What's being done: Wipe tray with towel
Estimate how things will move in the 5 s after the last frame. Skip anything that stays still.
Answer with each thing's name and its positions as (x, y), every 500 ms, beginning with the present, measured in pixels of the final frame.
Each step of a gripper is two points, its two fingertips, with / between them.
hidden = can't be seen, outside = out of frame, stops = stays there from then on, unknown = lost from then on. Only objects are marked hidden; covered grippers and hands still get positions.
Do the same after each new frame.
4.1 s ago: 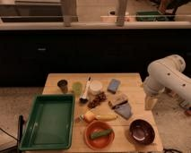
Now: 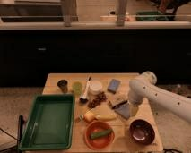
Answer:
blue-grey towel: (124, 111) (124, 111) (124, 111) (124, 111) (123, 111) (120, 109) (117, 107) (114, 106) (112, 104) (109, 102) (106, 100)
robot's right gripper: (132, 116)/(129, 97) (129, 118)/(129, 99) (129, 120)/(131, 102) (129, 121)/(131, 103) (127, 119)/(128, 107) (127, 113)/(128, 112) (129, 110)/(129, 109) (132, 104)/(132, 103) (132, 98)/(131, 97) (125, 99)/(124, 97) (119, 98)/(119, 97)

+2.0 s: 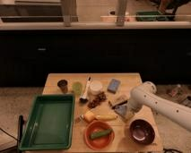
blue-grey towel: (123, 111) (120, 109) (117, 107) (114, 106) (112, 104) (109, 102) (106, 100) (103, 98) (100, 97) (95, 100) (90, 102)
robot's right gripper: (127, 119)/(128, 107) (127, 113)/(128, 112) (129, 110)/(129, 109) (132, 104)/(132, 103) (132, 98)/(131, 97) (125, 99)/(124, 97) (119, 98)/(119, 97) (116, 98)/(115, 97) (108, 97)/(107, 96) (100, 97)/(99, 96) (92, 97)/(92, 96)

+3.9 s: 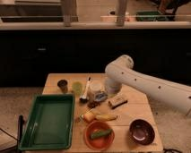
blue-grey towel: (101, 97) (96, 99) (91, 102) (85, 104) (80, 107) (75, 109) (70, 112) (65, 114) (60, 117) (54, 119) (49, 121)
robot's right gripper: (108, 97)/(108, 96) (101, 97)/(100, 96) (95, 97)/(94, 96) (89, 98)/(88, 97) (80, 99)/(79, 98) (72, 101)/(71, 100) (64, 105)/(63, 104) (58, 110)/(57, 109) (56, 113)/(55, 112) (55, 116)/(55, 115) (55, 119)/(54, 118)

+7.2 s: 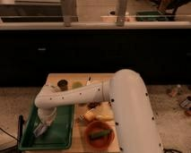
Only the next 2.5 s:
blue-grey towel: (40, 129) (49, 129) (50, 129) (45, 127) (46, 128) (51, 131)
robot's right gripper: (46, 126)/(45, 126) (53, 128)/(52, 128) (60, 123)/(59, 122) (56, 119)/(55, 118) (43, 128)/(42, 127) (52, 130)/(51, 129)

